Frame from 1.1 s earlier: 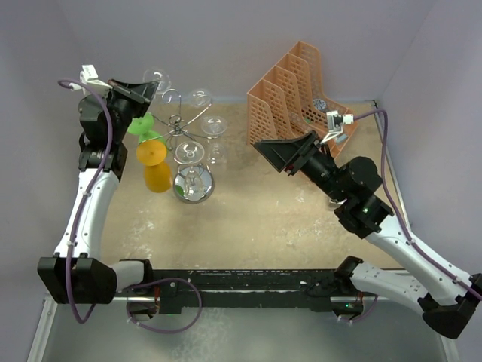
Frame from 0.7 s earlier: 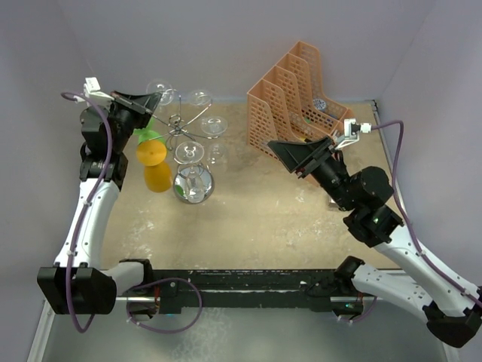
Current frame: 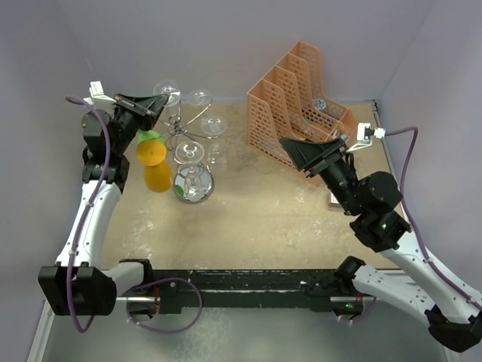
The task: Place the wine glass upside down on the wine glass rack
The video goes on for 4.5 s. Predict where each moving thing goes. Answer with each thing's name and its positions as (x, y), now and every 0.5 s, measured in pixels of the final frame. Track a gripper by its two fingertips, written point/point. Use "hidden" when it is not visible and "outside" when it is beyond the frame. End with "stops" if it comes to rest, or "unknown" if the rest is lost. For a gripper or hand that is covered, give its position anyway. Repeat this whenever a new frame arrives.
robot's left gripper: (165, 97)/(165, 96) (168, 90)/(168, 89) (163, 87)/(163, 86) (160, 94)/(160, 93) (157, 99)/(158, 97) (154, 101)/(156, 95) (146, 104)/(149, 97) (125, 111)/(136, 99) (87, 181)/(107, 168) (72, 201)/(93, 186)
robot's right gripper: (282, 137)/(287, 138) (282, 138)/(288, 139) (279, 138)/(285, 139) (278, 138)/(284, 139) (279, 138)/(284, 139) (281, 138)/(286, 139) (281, 138)/(286, 139) (277, 146)/(290, 147) (324, 158)/(342, 160) (354, 166)/(371, 170)

